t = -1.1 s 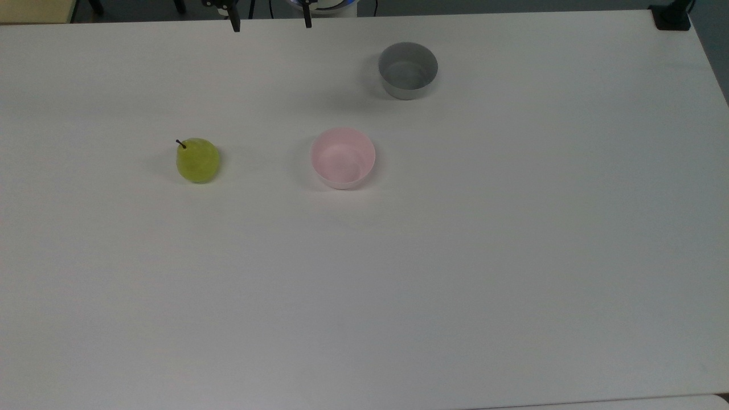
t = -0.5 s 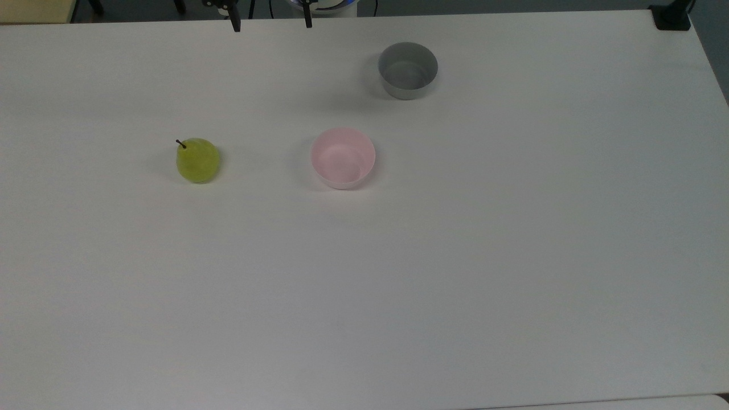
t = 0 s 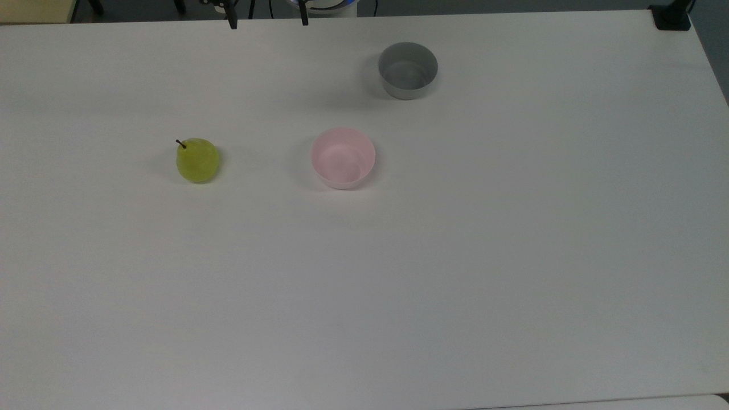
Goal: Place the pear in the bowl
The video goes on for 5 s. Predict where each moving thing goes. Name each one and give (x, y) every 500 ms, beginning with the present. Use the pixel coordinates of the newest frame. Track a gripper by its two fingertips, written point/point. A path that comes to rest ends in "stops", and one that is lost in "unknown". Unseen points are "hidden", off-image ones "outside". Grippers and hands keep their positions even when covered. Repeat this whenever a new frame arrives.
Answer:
green pear: (198, 161) (198, 161) (198, 161) (198, 161) (198, 161) (198, 161) (197, 161) (196, 161) (197, 137) (200, 81) (242, 54)
black robot gripper: (233, 28)/(305, 25) (217, 26)/(290, 21) (154, 30)/(227, 20) (141, 86)/(208, 78) (148, 118)/(208, 115) (154, 145)/(210, 146) (164, 159)/(213, 160) (174, 162)/(215, 163) (173, 139)/(217, 140) (174, 84)/(223, 84) (214, 58)/(266, 57)

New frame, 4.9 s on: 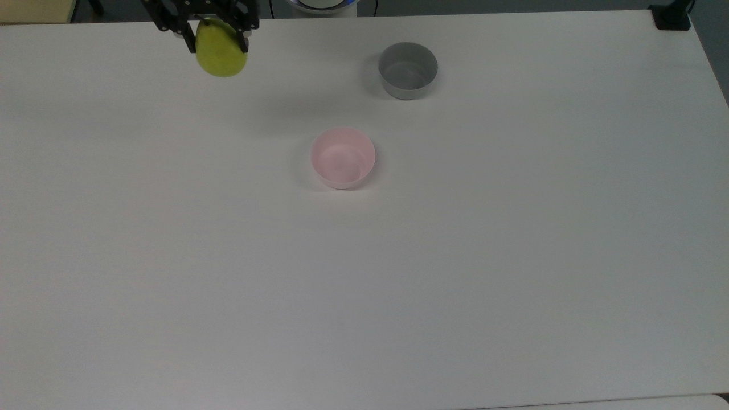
green pear: (221, 48) (304, 71) (334, 120) (343, 148) stops
black robot gripper: (193, 52)/(245, 51) (278, 74)/(328, 72) (311, 123)/(356, 121) (321, 151)/(363, 149) (319, 157)/(364, 156) (304, 141)/(360, 142) (280, 108)/(341, 113) (244, 57)/(311, 66) (211, 23)/(281, 27) (214, 26)/(284, 26) (223, 28)/(294, 27)

